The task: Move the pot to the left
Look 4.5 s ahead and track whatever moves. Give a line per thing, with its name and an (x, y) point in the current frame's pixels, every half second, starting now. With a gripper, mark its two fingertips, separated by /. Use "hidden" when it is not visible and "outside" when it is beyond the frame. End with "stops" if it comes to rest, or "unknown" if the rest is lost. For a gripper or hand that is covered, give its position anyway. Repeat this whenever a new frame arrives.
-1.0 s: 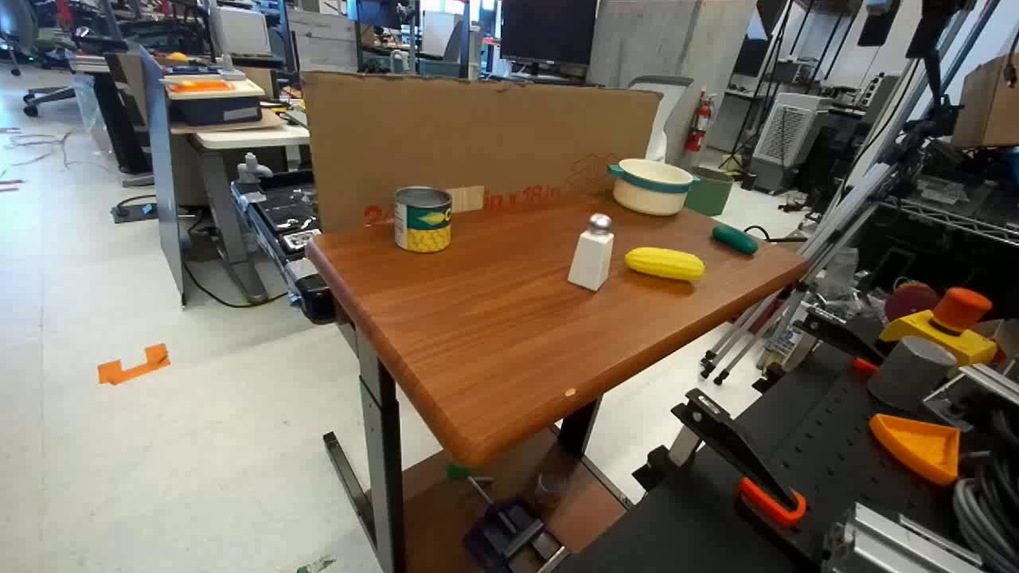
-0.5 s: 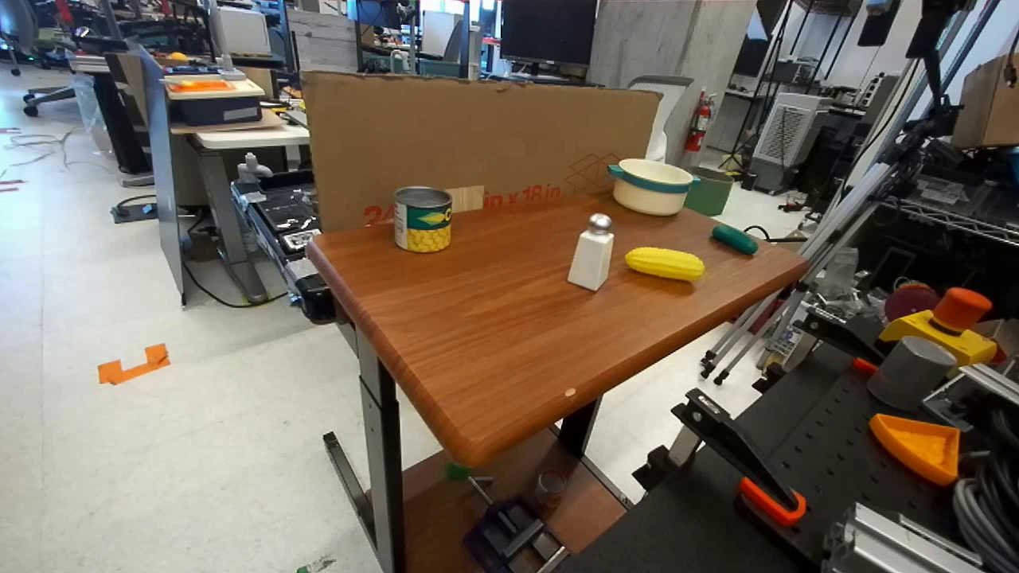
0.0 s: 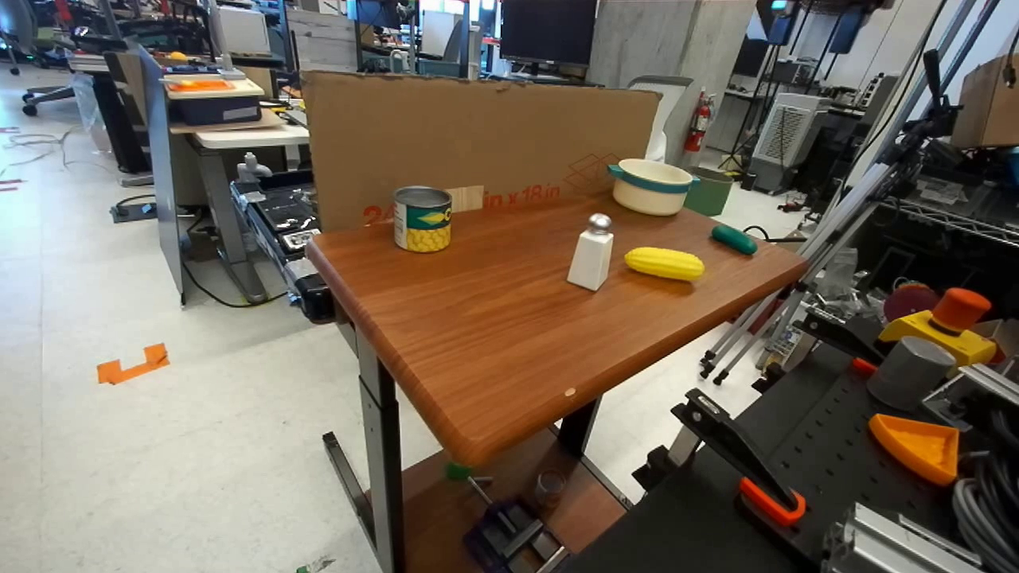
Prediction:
cream pot with teal rim: (653, 186) (653, 186) (653, 186) (653, 186) (659, 187) (670, 190) (637, 200) (595, 208) stops
black robot gripper: (775, 43)/(838, 53) (668, 116)/(730, 115) (648, 147)/(699, 142) (634, 175)/(673, 167) (627, 195)/(651, 185) (627, 194)/(635, 189) (593, 201)/(601, 196) (551, 208)/(560, 203) (538, 210)/(564, 201) (562, 134)/(622, 141)

